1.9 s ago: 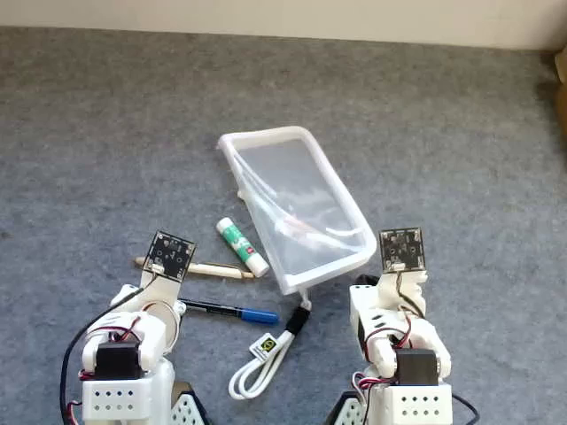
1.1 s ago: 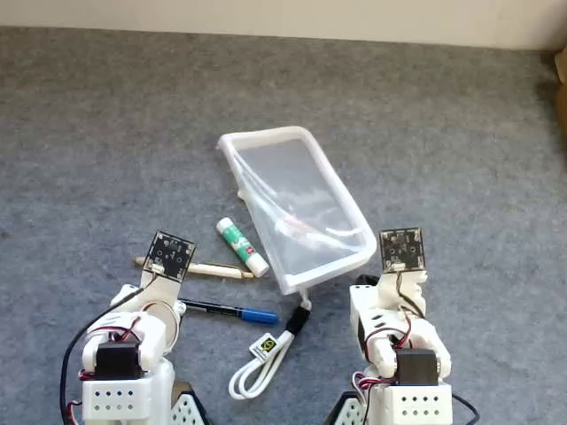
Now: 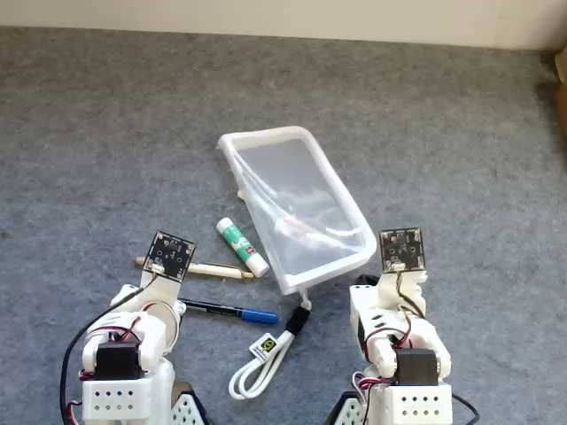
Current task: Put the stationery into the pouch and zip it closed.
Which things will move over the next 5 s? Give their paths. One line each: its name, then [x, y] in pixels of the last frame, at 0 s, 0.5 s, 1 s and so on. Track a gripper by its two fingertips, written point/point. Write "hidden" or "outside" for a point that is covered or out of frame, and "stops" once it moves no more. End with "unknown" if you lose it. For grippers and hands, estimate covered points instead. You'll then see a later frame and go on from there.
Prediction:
right gripper: [369, 282]/[379, 282] [369, 282]/[379, 282] [369, 282]/[379, 282] [369, 282]/[379, 282] [369, 282]/[379, 282] [369, 278]/[379, 279] [368, 274]/[380, 276] [368, 270]/[380, 274] [330, 281]/[353, 282] [292, 307]/[327, 306] [290, 316]/[326, 314]

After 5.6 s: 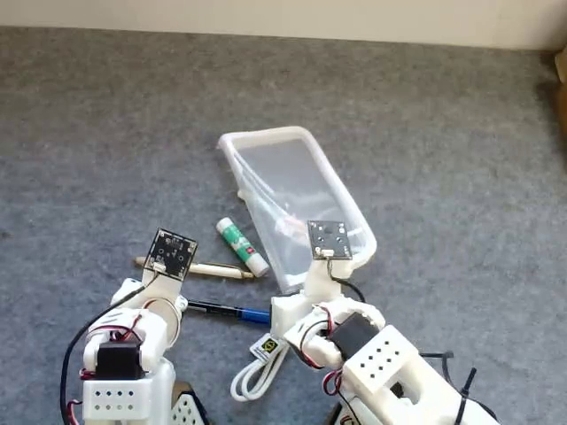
translucent zipper pouch: [295, 205] [295, 205] [295, 205] [294, 204] [290, 202] [288, 201] stops
left gripper: [169, 298]/[162, 296] [169, 298]/[162, 296] [169, 298]/[162, 296] [169, 298]/[162, 296] [169, 298]/[162, 296] [169, 298]/[162, 296] [169, 298]/[162, 296] [169, 298]/[162, 296] [169, 298]/[162, 296] [179, 283]/[171, 279] [217, 279]/[187, 267]
right gripper: [287, 326]/[324, 323] [290, 327]/[325, 324] [295, 330]/[325, 325] [301, 326]/[325, 317] [307, 322]/[325, 309] [312, 317]/[324, 306] [311, 314]/[322, 305] [312, 314]/[322, 305] [312, 314]/[322, 305] [303, 298]/[314, 289] [300, 286]/[312, 277]

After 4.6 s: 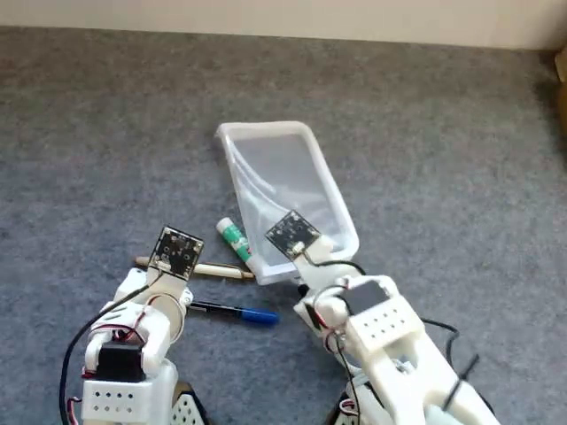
left gripper: [182, 279]/[173, 275] [225, 279]/[191, 265] [258, 276]/[208, 257] [276, 268]/[222, 251] [278, 263]/[223, 250] [277, 267]/[226, 253] [274, 268]/[229, 254] [255, 251]/[223, 251] [239, 250]/[215, 249] [222, 248]/[206, 246] [225, 253]/[207, 246]
right gripper: [301, 295]/[313, 285] [300, 284]/[312, 275] [295, 276]/[308, 267] [287, 274]/[300, 264] [288, 276]/[301, 267] [288, 276]/[301, 267] [287, 279]/[300, 269] [286, 289]/[299, 279] [293, 285]/[305, 274] [299, 280]/[312, 270] [297, 278]/[310, 268]

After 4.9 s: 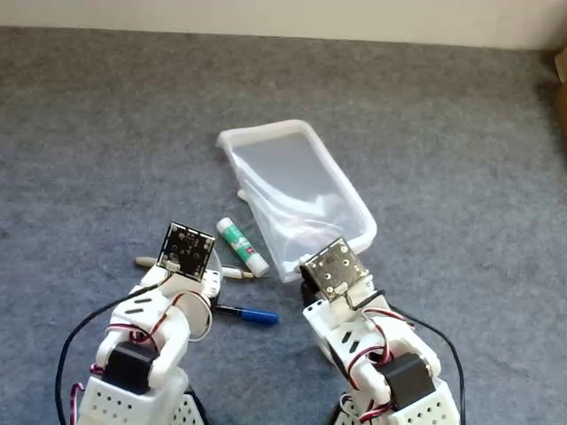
translucent zipper pouch: [295, 197] [288, 193] [286, 195] [287, 197] [287, 199] [276, 196] [268, 195] [265, 195] [268, 197] [270, 190] [266, 183]
left gripper: [213, 247]/[200, 244] [257, 267]/[222, 249] [262, 266]/[223, 247] [248, 257]/[224, 242] [233, 248]/[224, 237] [223, 242]/[216, 233] [216, 240]/[209, 233] [212, 241]/[205, 233] [223, 247]/[203, 234] [225, 237]/[206, 225] [214, 222]/[204, 212]
right gripper: [302, 278]/[315, 268] [283, 276]/[298, 265] [280, 272]/[297, 260] [284, 272]/[300, 260] [289, 272]/[304, 260] [310, 261]/[325, 251] [327, 251]/[342, 244] [342, 246]/[356, 241] [336, 247]/[350, 242] [315, 260]/[330, 253] [307, 262]/[322, 254]

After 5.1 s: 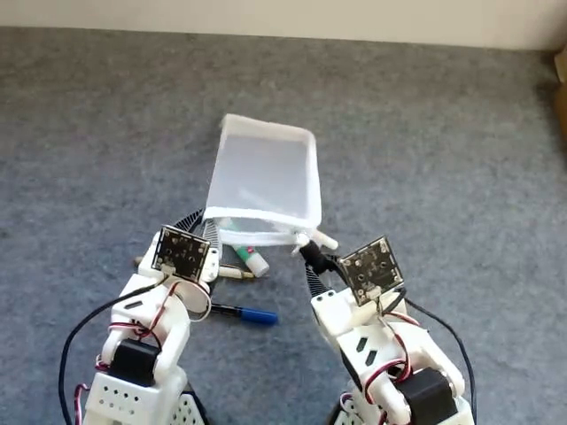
translucent zipper pouch: [265, 182] [231, 190] [197, 198] [170, 200] [160, 200] [152, 201] [145, 202] stops
left gripper: [211, 219]/[204, 210] [179, 225]/[171, 218] [146, 231]/[139, 227] [119, 224]/[111, 223] [106, 216]/[98, 215] [96, 216]/[87, 216] [87, 219]/[78, 218] stops
right gripper: [306, 262]/[322, 254] [310, 261]/[335, 248] [315, 260]/[348, 241] [314, 261]/[348, 241] [309, 265]/[342, 244] [295, 257]/[328, 236] [279, 246]/[311, 225] [278, 245]/[308, 225] [281, 246]/[308, 227] [284, 247]/[307, 230] [285, 243]/[300, 233]

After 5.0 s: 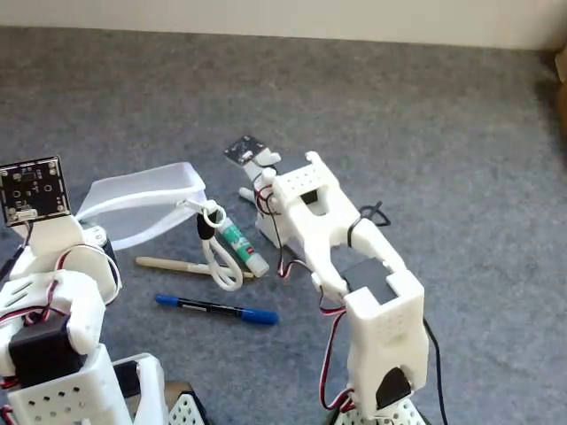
translucent zipper pouch: [144, 204] [144, 204] [143, 202] [136, 197] [138, 190] [147, 183] [151, 181] stops
lavender eraser: [293, 241] [296, 246] hidden [279, 221] [261, 211] [230, 194] [177, 173] [148, 166] [147, 174] [151, 175] [142, 192]
left gripper: [85, 222]/[76, 221] [85, 222]/[76, 221] [85, 218]/[76, 218] [79, 205]/[70, 204] [79, 191]/[70, 190] [85, 182]/[76, 182] stops
right gripper: [285, 243]/[300, 233] [286, 243]/[302, 234] [290, 240]/[307, 231] [273, 224]/[291, 213] [240, 205]/[261, 191] [206, 188]/[228, 171] [152, 166]/[175, 146] [126, 158]/[147, 141] [126, 167]/[146, 151] [132, 168]/[151, 154] [144, 180]/[176, 150]

